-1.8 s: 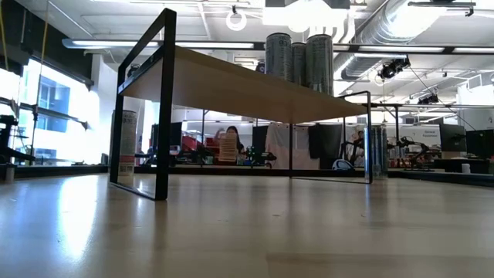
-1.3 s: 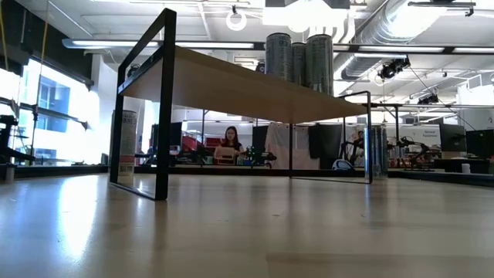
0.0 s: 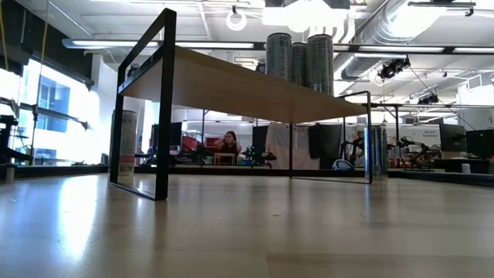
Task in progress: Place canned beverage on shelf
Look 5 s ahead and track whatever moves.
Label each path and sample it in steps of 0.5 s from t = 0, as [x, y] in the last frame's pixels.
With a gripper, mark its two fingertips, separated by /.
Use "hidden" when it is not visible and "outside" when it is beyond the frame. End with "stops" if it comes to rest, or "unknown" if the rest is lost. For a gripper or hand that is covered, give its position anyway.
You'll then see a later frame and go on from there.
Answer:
silver and blue beverage can: hidden [272, 0] [264, 4] stops
robot's right gripper: outside outside outside/[254, 0] outside/[253, 8] outside/[251, 14] stops

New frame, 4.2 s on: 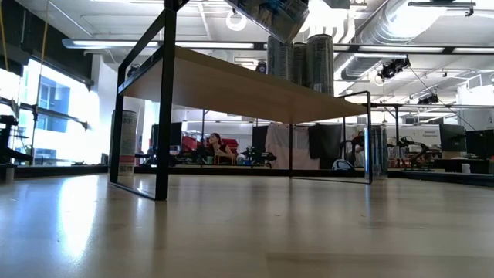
silver and blue beverage can: [264, 7] [265, 7] [266, 7] [273, 11] [318, 5] [357, 18] [345, 8] [322, 14] [306, 24] [296, 35] [292, 40]
robot's right gripper: outside/[251, 14] outside/[251, 14] outside/[252, 15] [260, 9]/[264, 25] [307, 0]/[306, 18] [346, 15]/[344, 36] outside/[328, 10] outside/[315, 20] [288, 16]/[296, 40] [282, 36]/[292, 55] [279, 40]/[288, 58]

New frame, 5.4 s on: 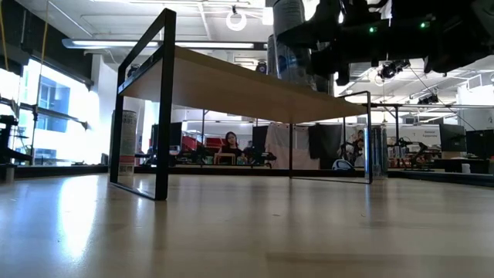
robot's right gripper: [278, 41]/[288, 60] [278, 41]/[288, 63] [276, 40]/[285, 62] [274, 53]/[287, 76] [273, 54]/[288, 80] [273, 54]/[288, 79] [282, 43]/[296, 68] [312, 27]/[319, 54] outside/[354, 31] outside/[358, 17] outside/[359, 18]

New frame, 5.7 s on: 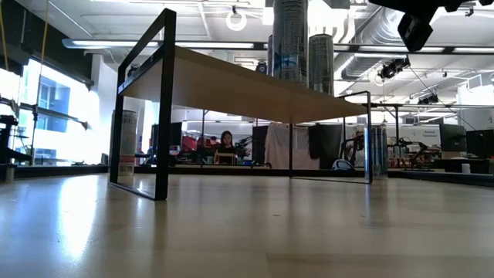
robot's right gripper: outside outside outside outside outside [289, 37]/[289, 37] [286, 35]/[286, 35] [281, 39]/[281, 39] [282, 43]/[282, 43] [284, 47]/[284, 47] [291, 51]/[291, 51]

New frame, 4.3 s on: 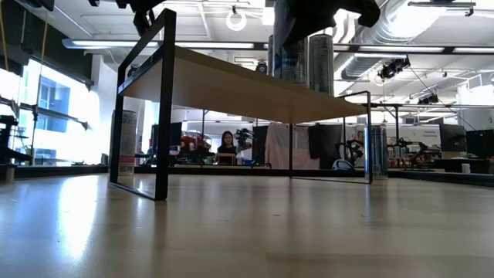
silver and blue beverage can: [290, 39] [294, 41] [299, 44] [298, 46] [298, 47] [299, 48] [299, 48] [298, 48] [297, 49] [293, 48] [290, 47]
robot's right gripper: [285, 45]/[285, 45] [287, 50]/[287, 50] [303, 51]/[303, 51] [300, 52]/[300, 52] [286, 53]/[286, 53] [285, 46]/[285, 46] [325, 40]/[325, 40] [332, 37]/[332, 37] [311, 49]/[311, 49] [315, 65]/[315, 65] [307, 62]/[307, 62]

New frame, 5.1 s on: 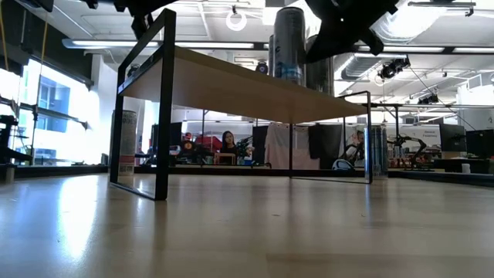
silver and blue beverage can: [289, 47] [280, 44] [269, 43] [269, 43] [269, 43] [273, 45] [280, 48] [290, 50] [299, 53] stops
robot's right gripper: [307, 60]/[307, 60] [300, 48]/[300, 48] [271, 48]/[271, 48] [232, 26]/[232, 26] [225, 47]/[225, 47] [242, 62]/[242, 62] [266, 71]/[266, 71] [277, 72]/[277, 72] [264, 53]/[264, 53] [274, 12]/[274, 12] [319, 25]/[319, 25]

